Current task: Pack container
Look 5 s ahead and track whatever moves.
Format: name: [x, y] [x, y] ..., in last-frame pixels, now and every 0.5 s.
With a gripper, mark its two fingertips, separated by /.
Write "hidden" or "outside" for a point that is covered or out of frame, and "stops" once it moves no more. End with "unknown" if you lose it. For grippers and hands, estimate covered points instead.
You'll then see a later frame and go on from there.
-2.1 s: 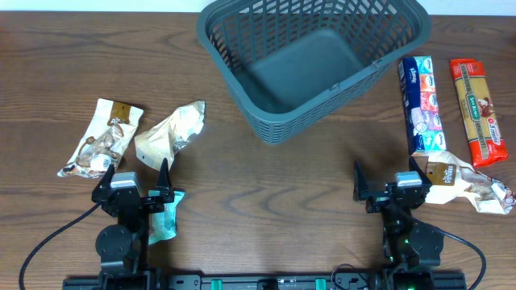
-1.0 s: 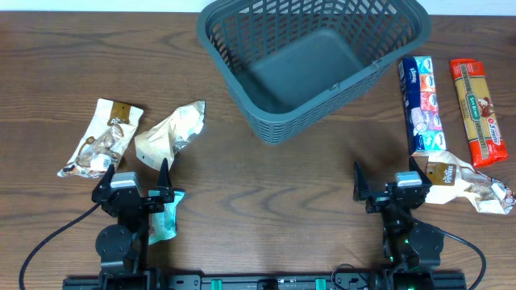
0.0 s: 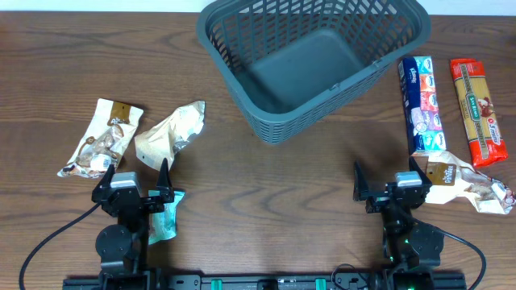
robot's left gripper: [114, 167]/[159, 162] [114, 167]/[159, 162] [153, 164]/[192, 173] [166, 190]/[205, 212] [187, 202]/[220, 245] [172, 212]/[212, 249] [174, 203]/[210, 219] [182, 210]/[213, 224] [186, 217]/[215, 229] [185, 203]/[213, 214] [209, 180]/[235, 194]
robot's right gripper: [359, 164]/[403, 159] [359, 164]/[404, 159] [363, 160]/[408, 155] [386, 170]/[441, 165] [364, 251]/[412, 203] [384, 145]/[435, 123] [363, 97]/[407, 79] [379, 67]/[425, 53] [372, 44]/[408, 37] [379, 12]/[412, 3] [371, 12]/[400, 6]

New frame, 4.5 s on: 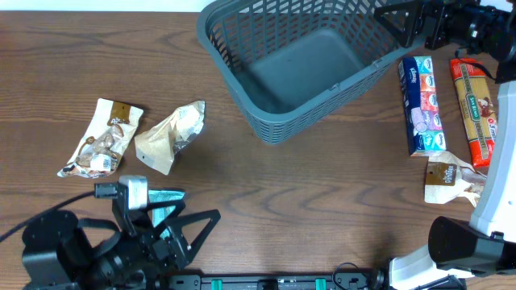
robot's left gripper: [185, 203]/[213, 214] [209, 180]/[235, 194] [239, 175]/[276, 183] [263, 171]/[300, 184] [284, 169]/[321, 185] [289, 167]/[315, 178] [308, 154]/[309, 155] [317, 152]/[318, 152] [311, 145]/[312, 145] [295, 134]/[296, 134] [283, 125]/[284, 125]
robot's right gripper: [379, 12]/[412, 3] [371, 12]/[400, 6] [377, 33]/[412, 32] [380, 16]/[416, 11] [350, 26]/[381, 20] [366, 30]/[376, 28] [392, 15]/[392, 15] [398, 19]/[398, 19] [390, 30]/[390, 30] [389, 34]/[389, 34] [387, 42]/[387, 42]

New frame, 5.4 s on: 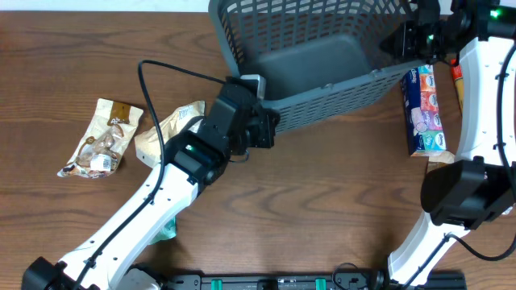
grey plastic basket: [321, 55] [324, 54] [327, 53] [331, 52] [333, 52] stops
robot's left gripper: [272, 116]/[273, 116] [263, 111]/[264, 111] [259, 105]/[260, 105] [250, 100]/[251, 100] [246, 96]/[246, 96] [247, 92]/[248, 92] [236, 95]/[258, 94] [226, 102]/[257, 103] [175, 129]/[221, 130] [151, 155]/[199, 155] [143, 162]/[192, 160]
robot's right gripper: [382, 47]/[382, 47] [379, 52]/[379, 52] [374, 58]/[374, 58] [374, 61]/[374, 61] [373, 66]/[373, 66] [373, 68]/[373, 68] [364, 61]/[384, 62] [368, 31]/[403, 30] [464, 25]/outside outside [486, 77]/outside

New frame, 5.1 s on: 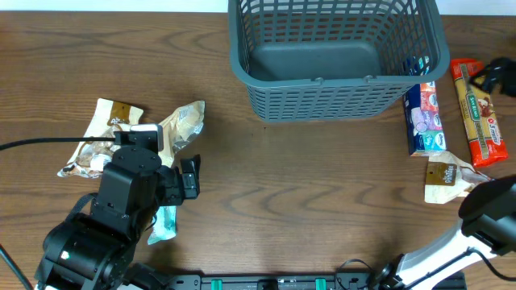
blue Kleenex tissue multipack: [422, 106] [422, 106] [422, 106] [422, 106] [423, 105] [437, 94] [490, 58] [494, 18] [454, 3] [414, 9] [394, 15]
robot's right gripper: [472, 81]/[512, 94] [457, 92]/[499, 94] [413, 103]/[448, 101] [406, 107]/[441, 104] [404, 122]/[426, 120] [423, 118]/[428, 118] [486, 66]/[493, 67] [492, 2]/[501, 2] outside [392, 2]/[399, 1] [381, 14]/[387, 14]

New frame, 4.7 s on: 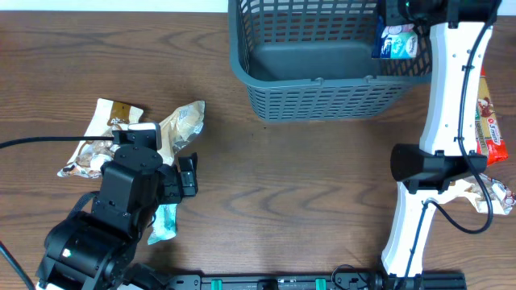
blue Kleenex tissue multipack: [397, 12] [391, 16] [385, 20] [372, 45] [367, 54] stops
robot's right gripper: [385, 9]/[392, 8] [376, 20]/[383, 19] [374, 25]/[380, 25] [361, 31]/[387, 29] [356, 22]/[387, 20] outside outside [506, 71]/outside [468, 105]/[507, 107] [474, 112]/[513, 116] [470, 129]/[505, 136]

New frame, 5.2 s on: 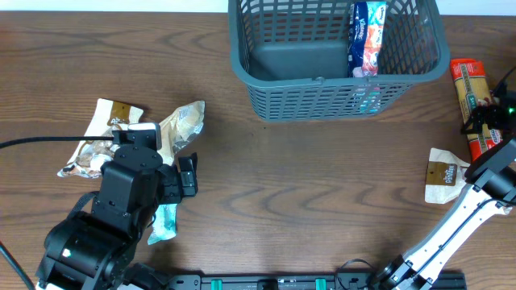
red and yellow spaghetti packet: [478, 112] [487, 103] [489, 84] [504, 30] [482, 5] [429, 9] [386, 14] [380, 27] [360, 53] stops
robot's right gripper: [468, 132]/[501, 138] [486, 129]/[487, 129] [486, 101]/[487, 102] outside outside outside [381, 21]/[382, 21] [377, 27]/[386, 25] [368, 26]/[386, 22] [351, 3]/outside outside

